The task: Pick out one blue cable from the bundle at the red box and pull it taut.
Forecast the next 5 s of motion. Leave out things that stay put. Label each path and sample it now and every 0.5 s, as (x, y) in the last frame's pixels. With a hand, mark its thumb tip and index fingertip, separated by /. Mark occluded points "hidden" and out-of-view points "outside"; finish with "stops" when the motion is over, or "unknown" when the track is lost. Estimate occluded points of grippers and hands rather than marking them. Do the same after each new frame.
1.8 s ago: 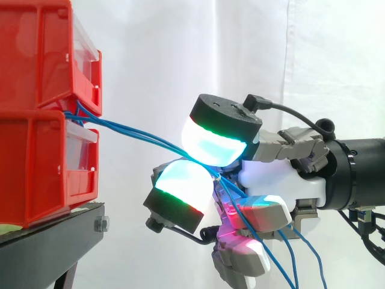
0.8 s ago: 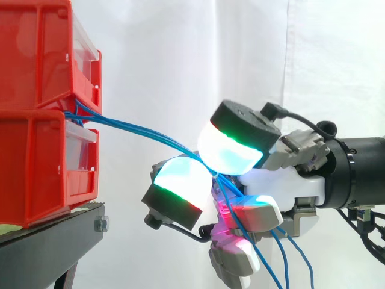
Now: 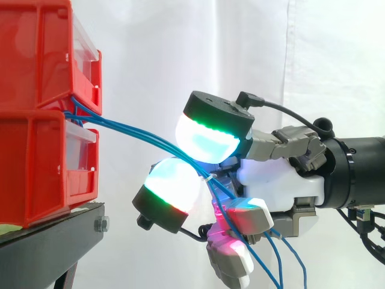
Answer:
blue cable: (197, 168) (194, 171) (192, 173) (190, 175) (190, 175) (189, 175) (192, 167) (193, 164) (195, 164) (199, 161) (201, 159)
blue cable: (200, 169) (197, 172) (196, 173) (194, 175) (194, 175) (194, 176) (195, 168) (193, 163) (196, 164) (203, 163) (208, 161)
blue cable: (208, 175) (206, 179) (204, 180) (203, 181) (203, 181) (203, 184) (206, 177) (208, 175) (210, 175) (216, 170) (219, 168)
white cable tie: (209, 178) (206, 181) (206, 184) (205, 187) (205, 187) (205, 187) (203, 175) (205, 174) (208, 175) (213, 172) (217, 171)
five-fingered robot hand: (196, 157)/(183, 161) (199, 165)/(180, 163) (202, 171)/(180, 165) (206, 178)/(179, 168) (197, 161)/(179, 168) (195, 172)/(179, 167) (195, 162)/(177, 156) (199, 163)/(178, 152) (204, 165)/(181, 153) (208, 162)/(187, 152) (206, 157)/(190, 152)

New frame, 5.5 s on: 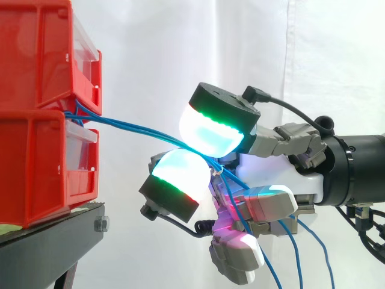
blue cable: (203, 157) (201, 159) (198, 155) (200, 145) (208, 126) (205, 140) (200, 145) (199, 149) (199, 152) (198, 148) (194, 148)
blue cable: (211, 160) (212, 163) (213, 160) (209, 146) (208, 124) (210, 143) (208, 149) (210, 155) (209, 156) (203, 148) (197, 146)
blue cable: (221, 167) (220, 169) (217, 163) (212, 149) (215, 129) (222, 154) (220, 158) (218, 161) (216, 161) (209, 154) (205, 155)
white cable tie: (220, 172) (221, 175) (224, 173) (223, 167) (232, 160) (228, 163) (222, 164) (222, 168) (221, 170) (216, 169) (209, 168)
five-fingered robot hand: (199, 151)/(193, 152) (203, 157)/(193, 155) (213, 163)/(195, 150) (218, 160)/(198, 138) (230, 188)/(203, 123) (227, 172)/(197, 135) (216, 152)/(191, 139) (201, 147)/(184, 141) (206, 157)/(185, 140) (219, 178)/(187, 134) (223, 180)/(180, 130)

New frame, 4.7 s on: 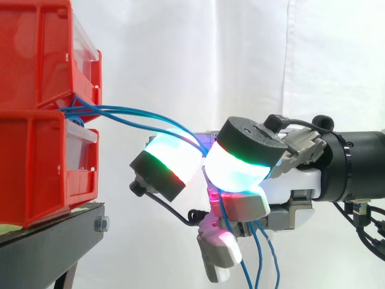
blue cable: (197, 147) (193, 149) (195, 149) (195, 148) (197, 147) (199, 144) (204, 144) (205, 149) (205, 152) stops
blue cable: (201, 144) (197, 147) (201, 151) (203, 153) (204, 149) (206, 146) (210, 148) (211, 152) (214, 156) (215, 157) (215, 150)
blue cable: (206, 151) (206, 157) (212, 161) (213, 161) (213, 156) (215, 153) (220, 155) (220, 158) (220, 160) (219, 159) (218, 153)
white cable tie: (214, 169) (208, 167) (214, 167) (217, 169) (218, 167) (221, 164) (224, 163) (225, 166) (227, 168) stops
five-fingered robot hand: (224, 187)/(188, 132) (218, 169)/(177, 131) (199, 136)/(178, 136) (202, 149)/(181, 136) (209, 154)/(182, 133) (216, 160)/(185, 130) (214, 152)/(187, 133) (203, 140)/(187, 138) (205, 148)/(186, 138) (210, 154)/(190, 137) (213, 154)/(192, 131)

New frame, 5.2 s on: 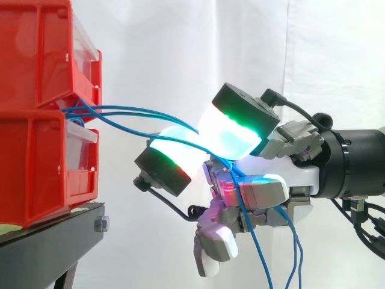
blue cable: (205, 151) (205, 149) (190, 163) (183, 170) stops
blue cable: (214, 146) (212, 144) (211, 145) (209, 148) (211, 150) (211, 157) (211, 157) (211, 157) (211, 158) (210, 152) (210, 151)
blue cable: (217, 150) (214, 146) (214, 148) (212, 150) (214, 151) (215, 158) (214, 158) (214, 158) (214, 160) (212, 154) (212, 153)
white cable tie: (229, 167) (226, 169) (223, 169) (217, 167) (217, 167) (218, 173) (218, 174) (218, 174) (219, 177) stops
five-fingered robot hand: (214, 153)/(192, 128) (225, 175)/(193, 127) (221, 161)/(189, 128) (203, 135)/(180, 130) (192, 134)/(179, 129) (193, 144)/(180, 137) (195, 142)/(179, 137) (197, 140)/(179, 137) (200, 147)/(181, 138) (216, 168)/(184, 135) (214, 164)/(185, 134)

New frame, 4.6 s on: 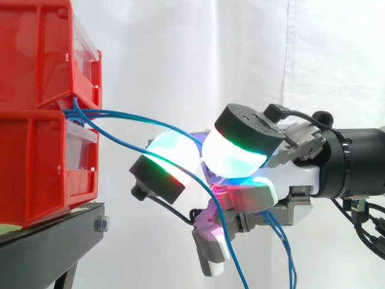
five-fingered robot hand: (220, 172)/(185, 134) (213, 162)/(185, 134) (206, 151)/(185, 135) (202, 144)/(186, 135) (209, 149)/(186, 133) (206, 148)/(184, 134) (204, 148)/(182, 133) (200, 143)/(181, 131) (195, 140)/(179, 132) (189, 138)/(177, 132) (197, 133)/(177, 131)

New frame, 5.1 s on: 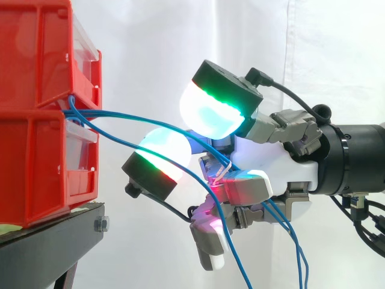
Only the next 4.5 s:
white cable tie: (223, 173) (222, 176) (221, 179) (219, 174) (216, 170) (214, 167) stops
five-fingered robot hand: (198, 132)/(177, 131) (203, 145)/(179, 133) (205, 154)/(181, 135) (201, 150)/(182, 135) (196, 145)/(182, 135) (191, 141)/(182, 136) (189, 139)/(182, 137) (188, 139)/(182, 138) (188, 137)/(182, 138) (185, 128)/(182, 137)

